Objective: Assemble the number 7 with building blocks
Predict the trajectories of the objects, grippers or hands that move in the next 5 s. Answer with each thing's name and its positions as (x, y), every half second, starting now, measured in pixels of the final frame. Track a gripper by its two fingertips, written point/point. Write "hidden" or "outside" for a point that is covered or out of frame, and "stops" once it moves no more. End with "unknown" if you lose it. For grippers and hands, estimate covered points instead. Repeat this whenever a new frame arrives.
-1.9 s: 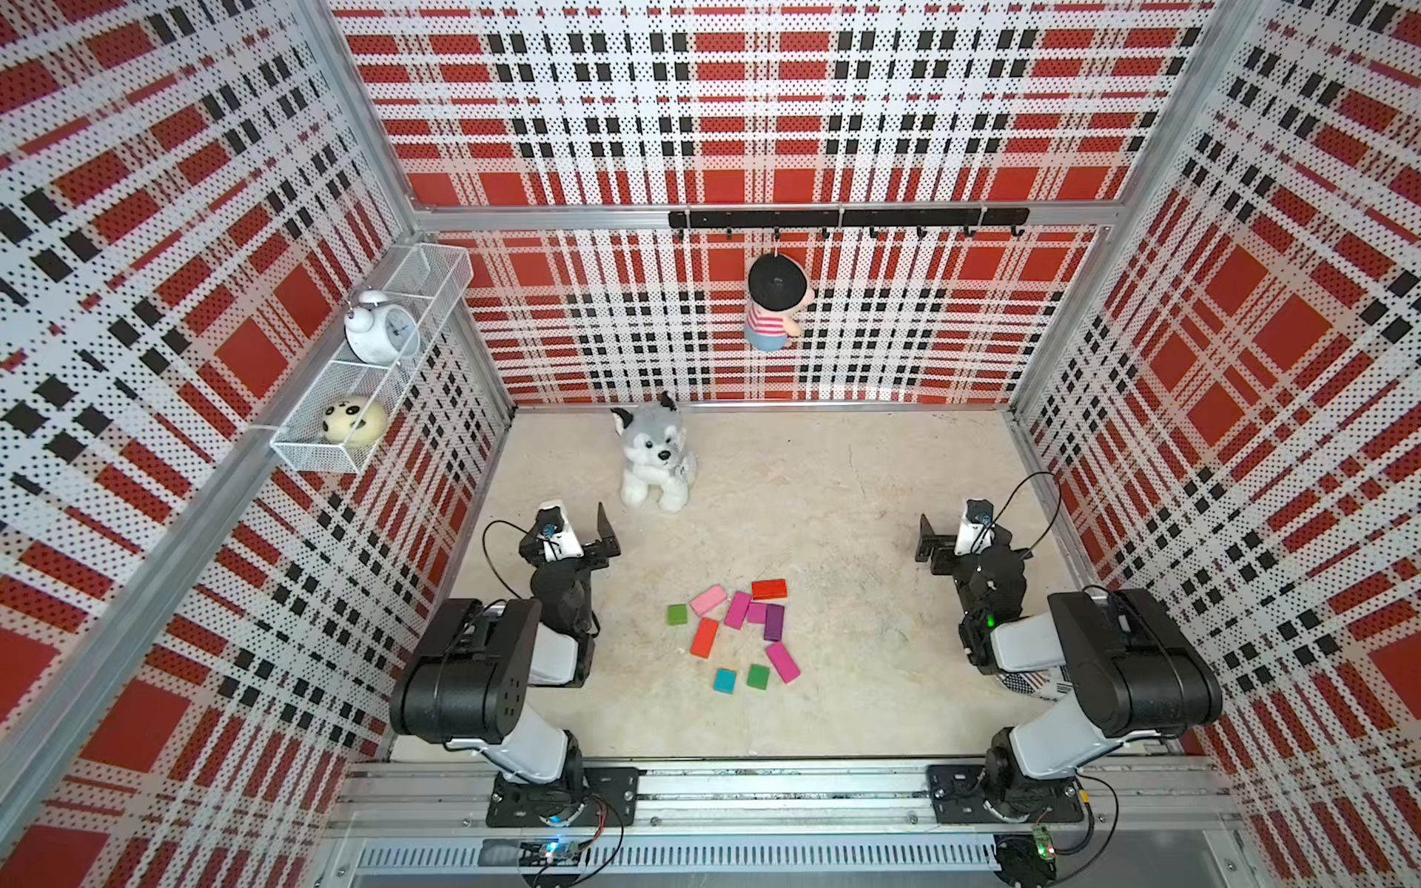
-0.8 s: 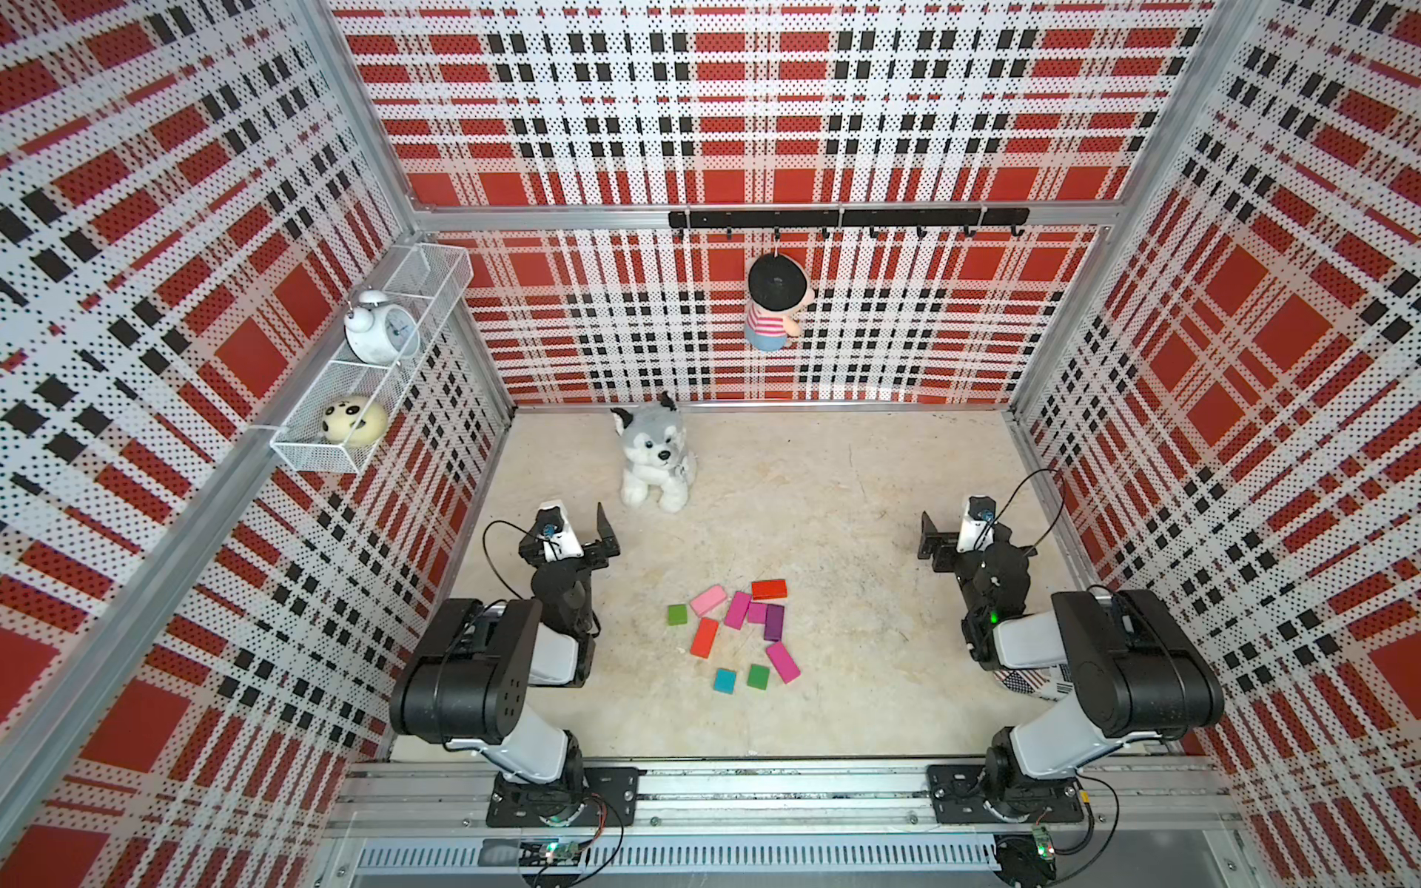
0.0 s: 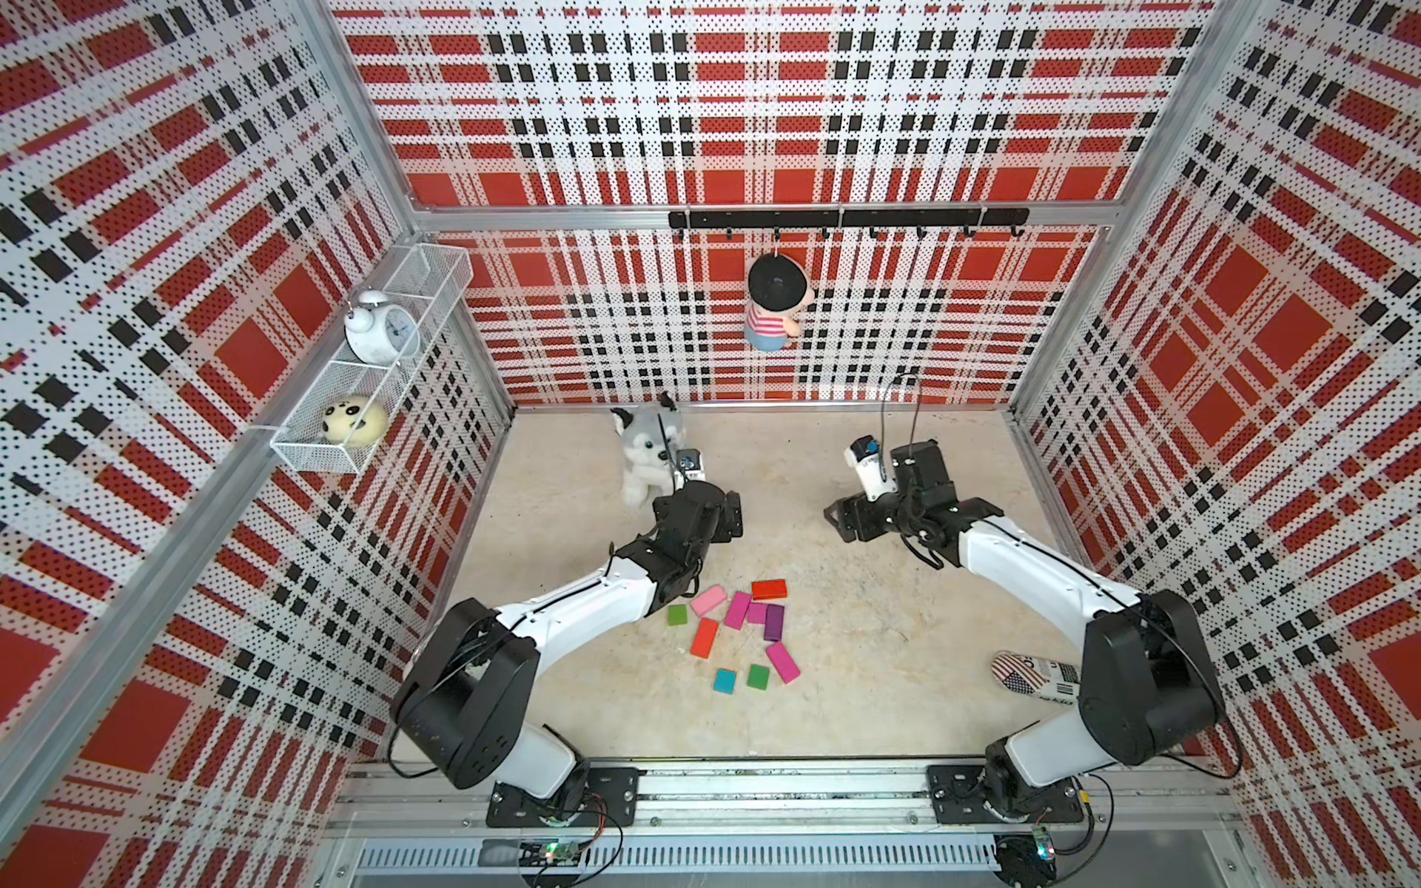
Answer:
red rectangular block: (768, 588) (768, 588) (768, 588) (768, 588) (772, 583) (829, 540) (847, 551) (851, 554) (852, 556) hidden hidden
robot's left gripper: (683, 499)/(733, 496) (699, 553)/(735, 550) (680, 585)/(714, 576) (682, 580)/(716, 571) (678, 583)/(712, 573) (731, 555)/(766, 553) (758, 572)/(792, 575) (760, 590)/(795, 588) (765, 608)/(799, 603) (755, 613)/(788, 608) (747, 614)/(784, 608)
robot's right gripper: (824, 515)/(858, 500) (786, 571)/(807, 543) (772, 597)/(785, 567) (768, 601)/(776, 573) (768, 594)/(772, 581) (822, 545)/(833, 538) (840, 561)/(853, 556) stops

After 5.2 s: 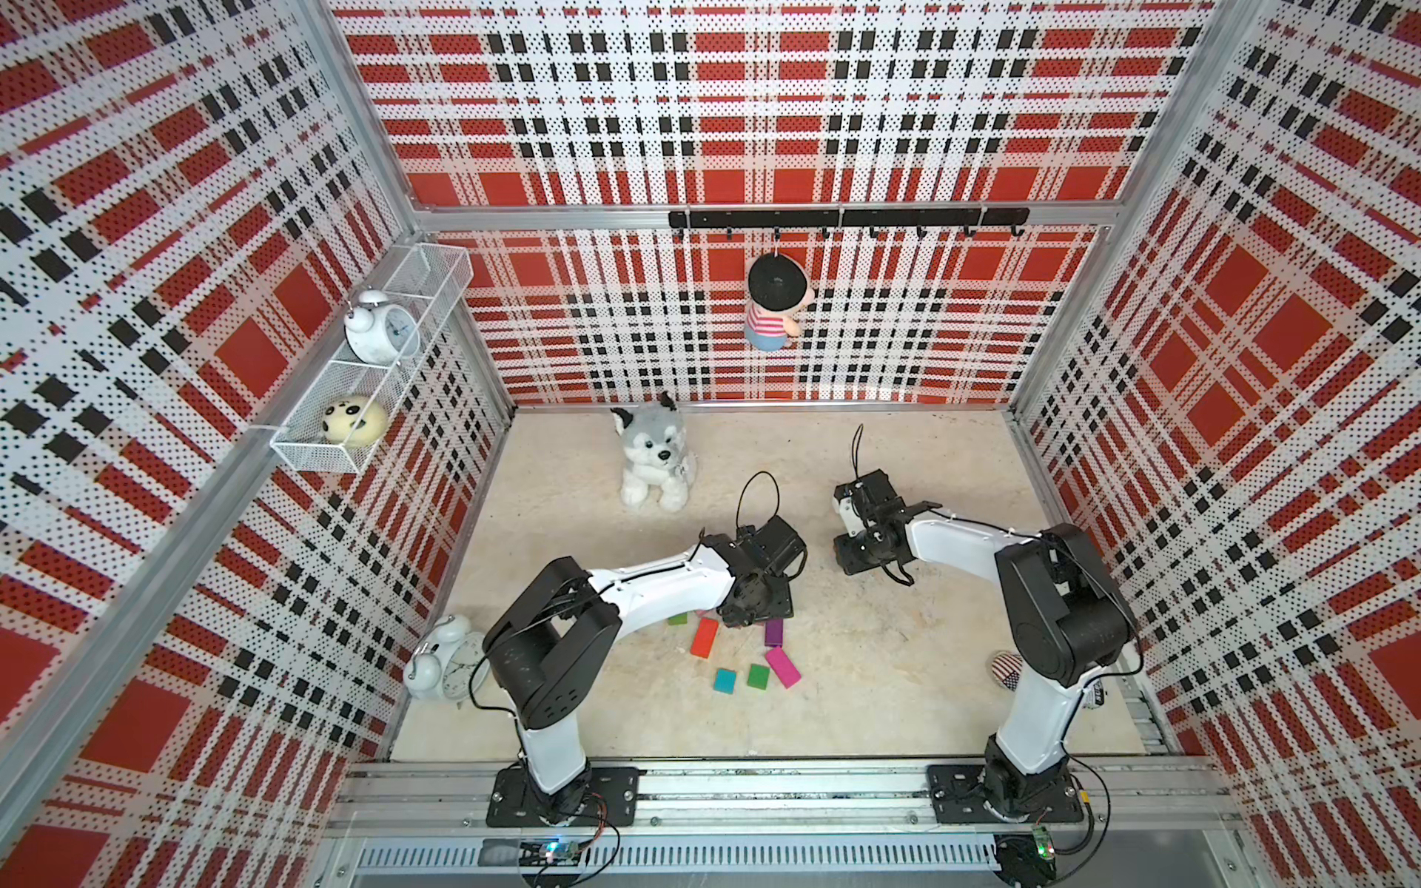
small magenta square block: hidden hidden (755, 613) (755, 613) hidden hidden hidden hidden hidden hidden (824, 562)
robot's left gripper: (748, 613)/(784, 607) (752, 616)/(788, 609) (737, 588)/(779, 577) (646, 549)/(689, 526) (627, 580)/(668, 555) (628, 573)/(669, 548) (728, 508)/(773, 496) (767, 544)/(808, 531) (781, 530)/(815, 516) (813, 564)/(840, 554) (797, 568)/(823, 558)
robot's right gripper: (839, 560)/(854, 556) (836, 560)/(854, 555) (823, 565)/(864, 545) (768, 613)/(788, 576) (753, 629)/(763, 598) (754, 613)/(760, 599) (791, 544)/(802, 535) (808, 567)/(825, 557) (811, 553)/(848, 540) (845, 543)/(876, 542) (832, 557)/(859, 553)

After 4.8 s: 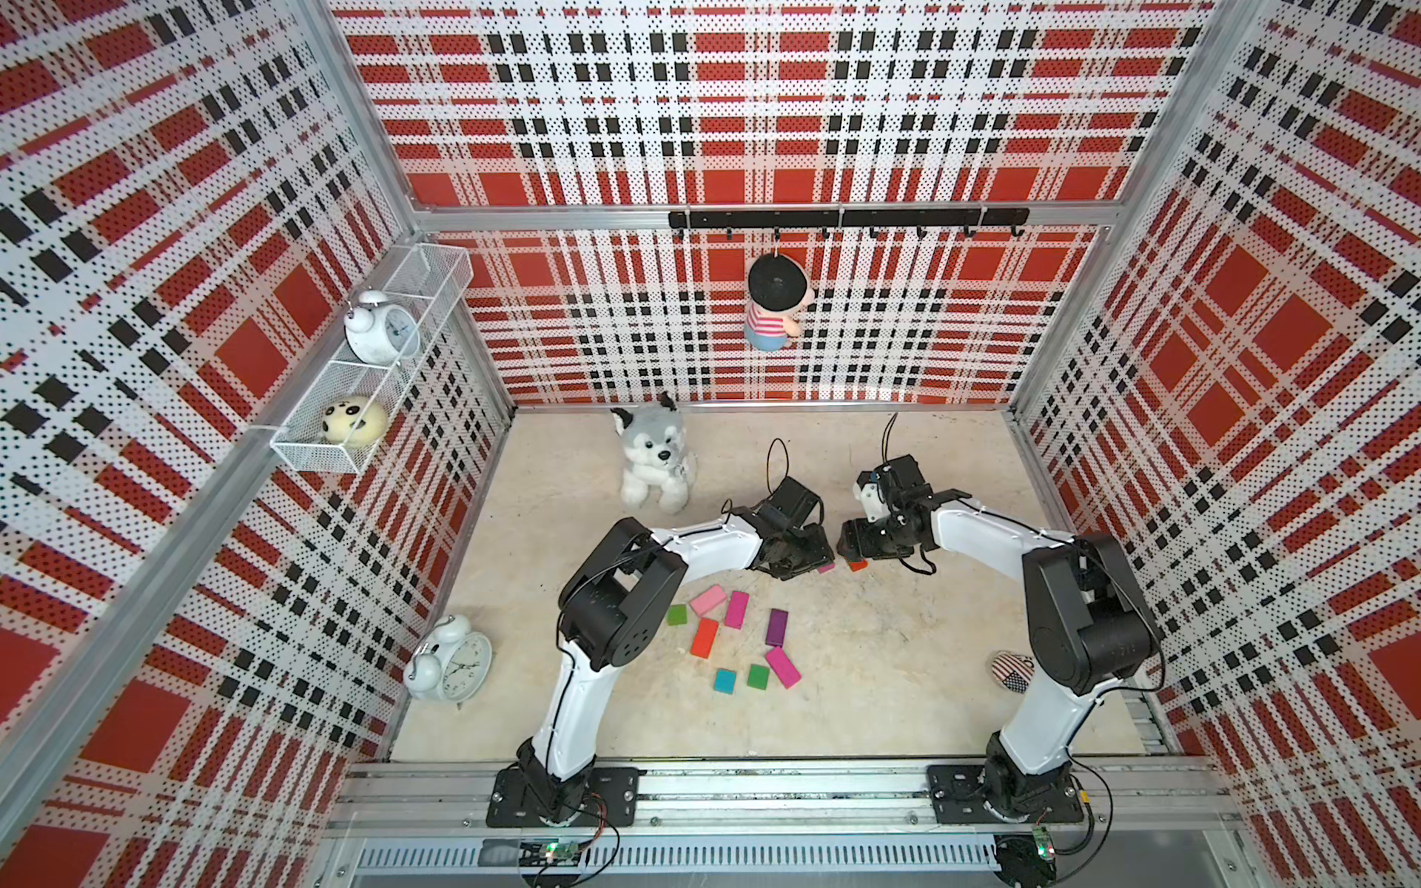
robot's left gripper: (808, 566)/(834, 556) (785, 560)/(812, 549) (786, 557)/(813, 546) (785, 551)/(814, 542) (790, 538)/(820, 532) (790, 537)/(819, 531) (792, 538)/(820, 532) (811, 550)/(829, 546) stops
robot's right gripper: (838, 550)/(868, 548) (837, 553)/(859, 549) (841, 554)/(861, 550) (852, 547)/(863, 553) (857, 551)/(865, 565) (865, 551)/(872, 564) (849, 540)/(870, 579) (884, 503)/(902, 515) (866, 534)/(877, 537) (864, 553)/(875, 556) (861, 557)/(868, 559)

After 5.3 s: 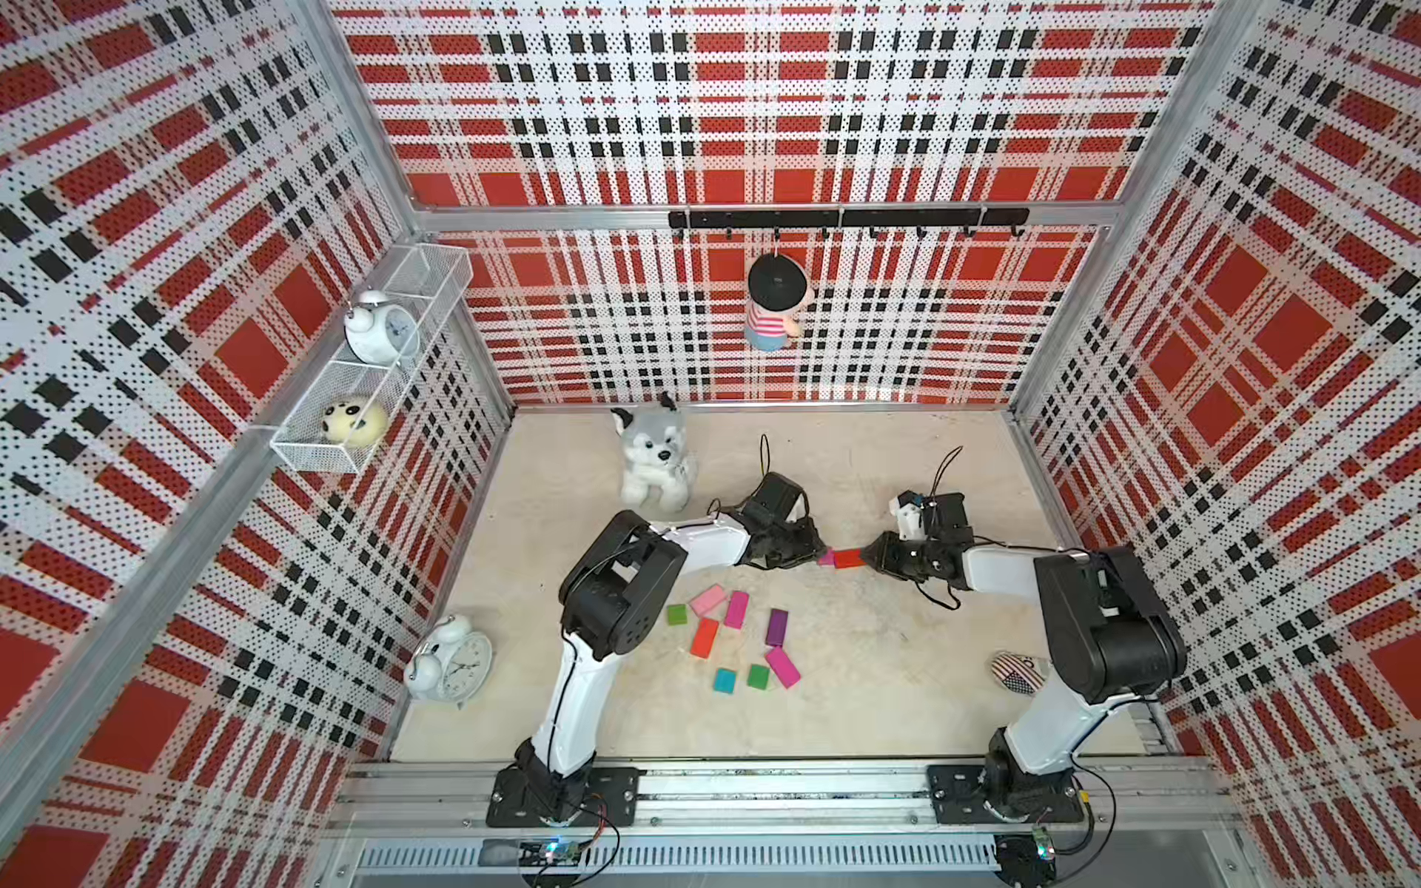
robot's left gripper: (815, 554)/(827, 549) (815, 548)/(826, 544) (813, 548)/(826, 543) (806, 538)/(820, 533) (811, 526)/(825, 521) (813, 529)/(827, 523) (817, 529)/(831, 523) (813, 536)/(828, 530) (808, 544)/(822, 538) stops

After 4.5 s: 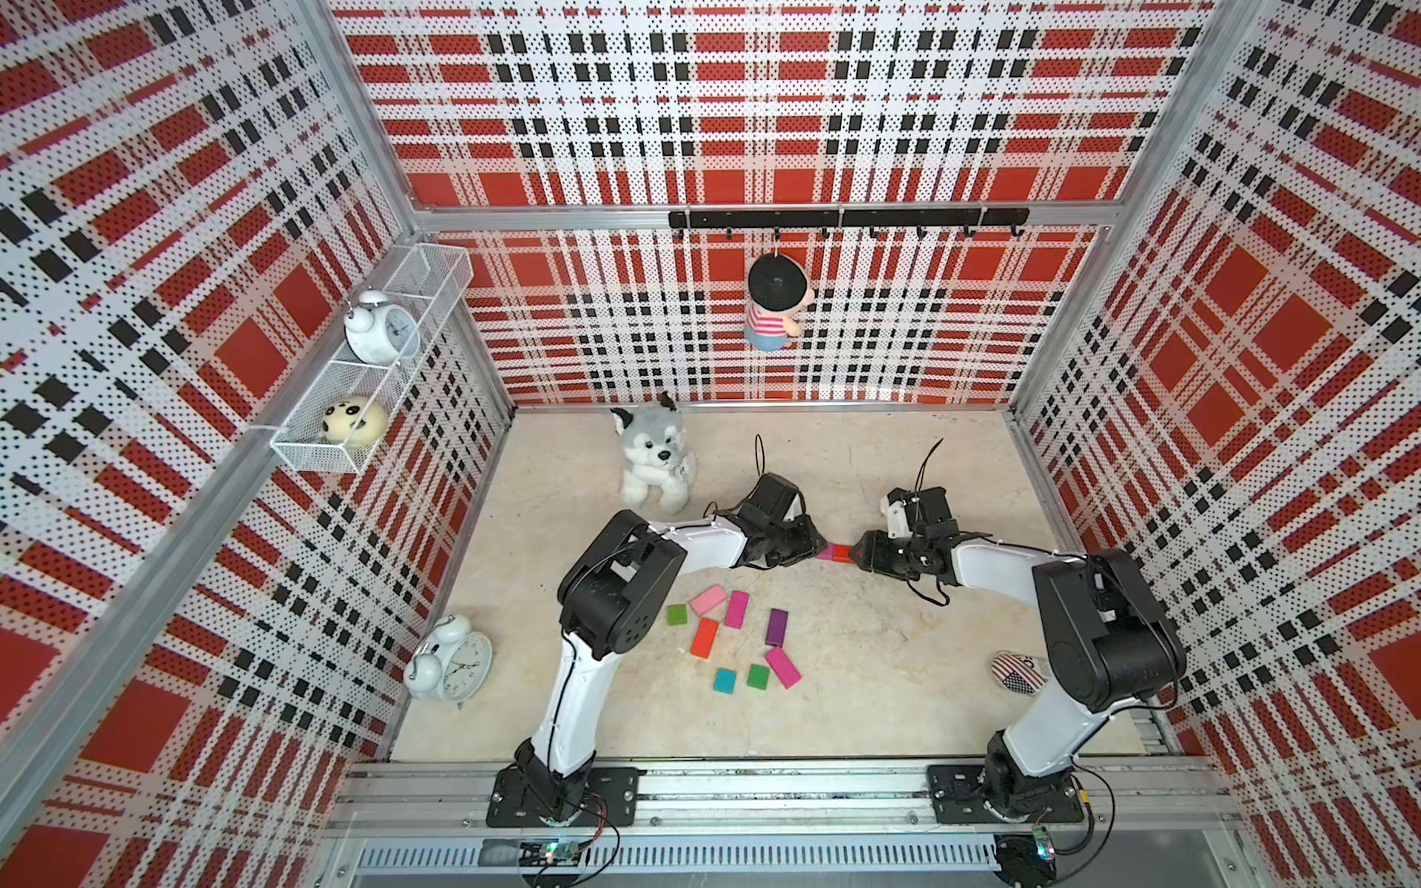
long magenta block: (782, 666) (782, 666) (782, 666) (782, 666) (782, 666) (782, 666) (782, 666) (782, 666) hidden hidden (866, 568)
robot's left gripper: (815, 550)/(828, 545) (817, 550)/(830, 545) (823, 543)/(835, 539) (831, 538)/(843, 533) (830, 537)/(847, 529) (795, 523)/(834, 506) (678, 506)/(721, 487) (654, 529)/(699, 510) (650, 533)/(695, 514) (656, 529)/(704, 514) (704, 532)/(754, 527)
robot's right gripper: (851, 555)/(871, 560) (849, 549)/(867, 554) (852, 545)/(868, 550) (857, 529)/(873, 534) (852, 525)/(875, 532) (855, 512)/(887, 520) (785, 618)/(817, 604) (782, 668)/(811, 646) (779, 676)/(800, 658) (791, 650)/(805, 641) (854, 556)/(870, 555)

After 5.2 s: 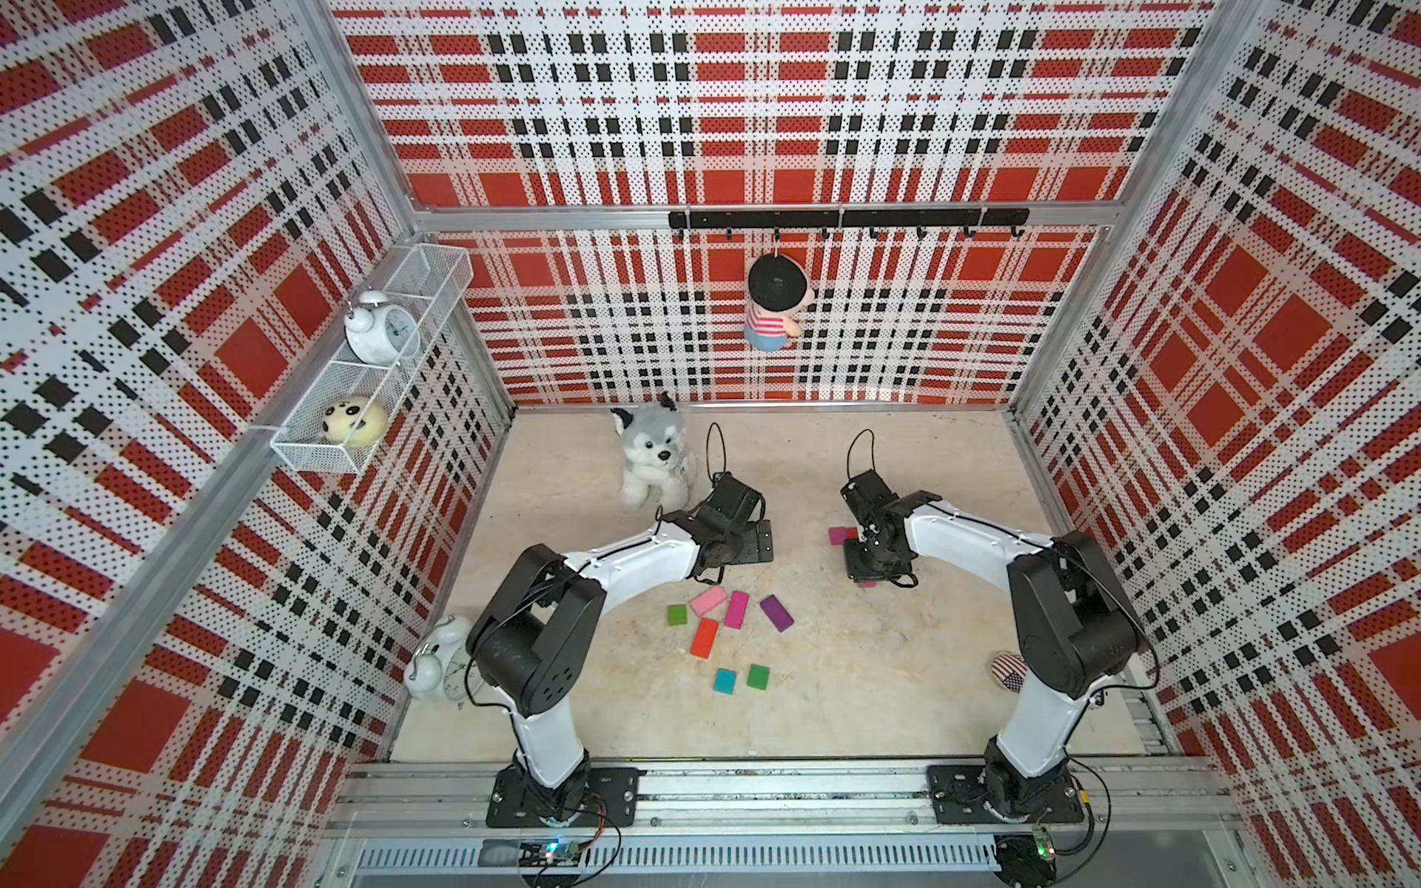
robot's left gripper: (715, 545)/(765, 541) (736, 538)/(786, 534) (737, 543)/(788, 540) (739, 544)/(788, 540) (739, 546)/(789, 542) (739, 546)/(789, 542) (720, 540)/(770, 532) (646, 561)/(694, 544) (648, 586)/(694, 570) (676, 561)/(722, 549) (745, 545)/(790, 540)
robot's right gripper: (858, 573)/(874, 572) (870, 564)/(887, 564) (864, 562)/(888, 561) (867, 561)/(886, 561) (868, 559)/(885, 558) (866, 557)/(889, 556) (835, 540)/(869, 535) (769, 605)/(799, 591) (766, 618)/(790, 605) (790, 590)/(804, 584) (878, 608)/(894, 608)

